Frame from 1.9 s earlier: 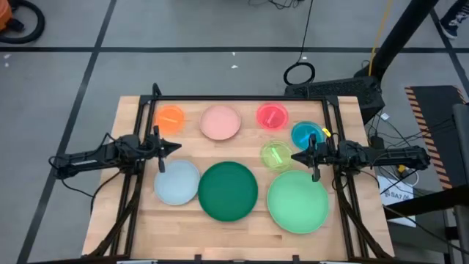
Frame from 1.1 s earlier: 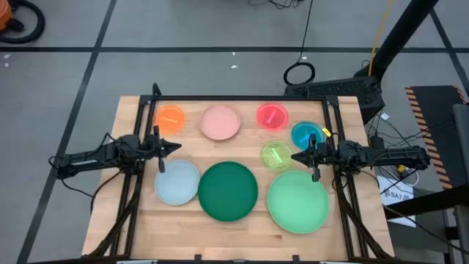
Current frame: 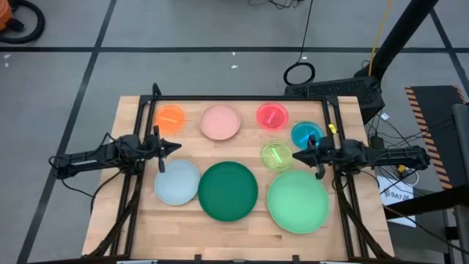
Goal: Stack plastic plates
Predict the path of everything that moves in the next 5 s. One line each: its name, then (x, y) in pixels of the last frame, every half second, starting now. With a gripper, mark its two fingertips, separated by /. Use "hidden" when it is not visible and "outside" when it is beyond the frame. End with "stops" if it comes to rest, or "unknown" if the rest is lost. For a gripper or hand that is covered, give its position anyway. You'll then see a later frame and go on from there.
robot's left gripper: (182, 146)/(182, 146) (178, 137)/(178, 137) (167, 128)/(167, 128) (165, 125)/(165, 125) (155, 120)/(155, 120) stops
robot's right gripper: (292, 158)/(292, 157) (290, 145)/(290, 145) (275, 139)/(275, 139) (261, 162)/(261, 162) (290, 184)/(290, 183) (282, 179)/(282, 178) (279, 172)/(279, 172) (274, 170)/(274, 170) (280, 169)/(279, 167) (283, 179)/(280, 170) (281, 178)/(279, 170)

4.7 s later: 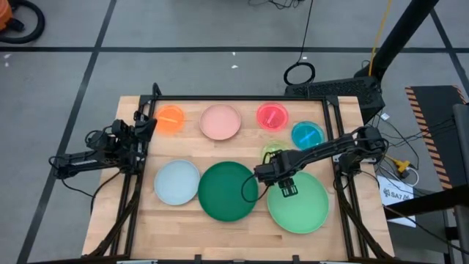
light green plate: (298, 202) (298, 202) (298, 202) (295, 204) (290, 210) (291, 212) (291, 211) (264, 202) (243, 195) (232, 191) (229, 191)
robot's right gripper: (283, 179)/(280, 171) (279, 179)/(276, 171) (276, 181)/(274, 175) (275, 179)/(274, 177) (277, 180)/(277, 180) (282, 180)/(282, 180) (291, 178)/(291, 178) (273, 170)/(273, 170) (246, 166)/(246, 166) (242, 163)/(242, 163) (242, 161)/(242, 161)

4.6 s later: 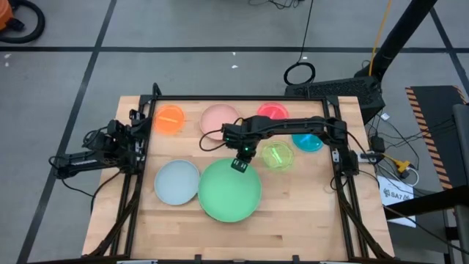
robot's left gripper: (152, 118)/(152, 118) (152, 118)/(152, 118) (152, 118)/(152, 118) (158, 120)/(158, 120) (168, 126)/(168, 126) (165, 119)/(165, 119) (149, 112)/(149, 112) stops
robot's right gripper: (242, 162)/(242, 162) (242, 161)/(242, 161) (238, 163)/(241, 159) (239, 158)/(240, 153) (239, 148)/(240, 142) (226, 134)/(227, 129) (209, 131)/(211, 126) (223, 137)/(223, 132) (224, 137)/(224, 132) (224, 140)/(224, 135) (224, 139)/(224, 137)

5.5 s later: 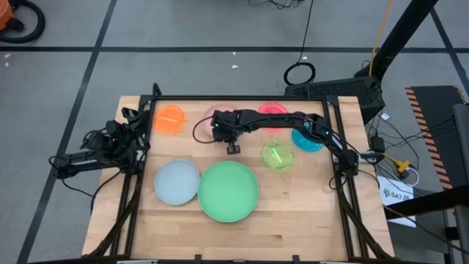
pink plate: (223, 121) (224, 152) (225, 179) (226, 186) stops
robot's left gripper: (149, 111)/(149, 111) (149, 111)/(149, 111) (149, 111)/(149, 111) (153, 114)/(153, 114) (156, 118)/(156, 118) (165, 123)/(165, 123) (193, 141)/(193, 141) (180, 158)/(180, 158) (185, 158)/(184, 159) stops
robot's right gripper: (224, 138)/(223, 137) (231, 160)/(231, 160) (231, 202)/(231, 201) (232, 206)/(232, 206) (230, 211)/(230, 208) (239, 205)/(238, 198) (247, 185)/(246, 179) (259, 168)/(259, 161) (268, 161)/(268, 154) (271, 161)/(271, 155) (271, 161)/(271, 155)

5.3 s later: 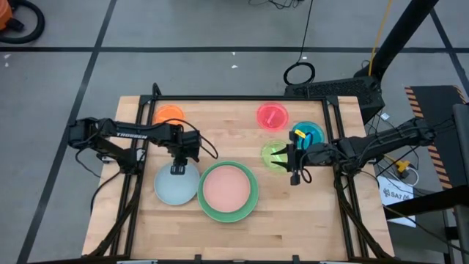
light blue plate: (177, 182) (177, 182) (176, 183) (179, 175) (183, 160) (193, 149) (221, 161) (230, 178) (231, 181) (228, 182) (226, 188)
robot's left gripper: (187, 157)/(186, 163) (187, 160)/(186, 165) (183, 163)/(182, 166) (177, 161)/(177, 161) (174, 147)/(174, 147) (183, 125)/(183, 125) (206, 143)/(206, 143) (218, 159)/(218, 159) (218, 161)/(218, 162) stops
robot's right gripper: (271, 161)/(271, 155) (271, 161)/(271, 155) (271, 161)/(271, 155) (271, 161)/(271, 155) (271, 161)/(271, 155) (272, 161)/(272, 155) (276, 160)/(276, 154) (290, 158)/(291, 152) stops

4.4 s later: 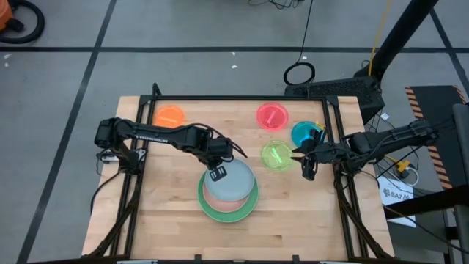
robot's left gripper: (217, 161)/(218, 162) (216, 159)/(218, 164) (218, 159)/(218, 165) (214, 156)/(214, 161) (218, 146)/(218, 152) (207, 134)/(208, 140) (202, 133)/(203, 139) stops
robot's right gripper: (291, 158)/(292, 152) (290, 158)/(291, 152) (289, 156)/(290, 150) (284, 158)/(287, 154) (271, 164)/(274, 161) (298, 163)/(302, 161) (290, 157)/(295, 155) (287, 157)/(292, 155) (283, 155)/(288, 154) stops

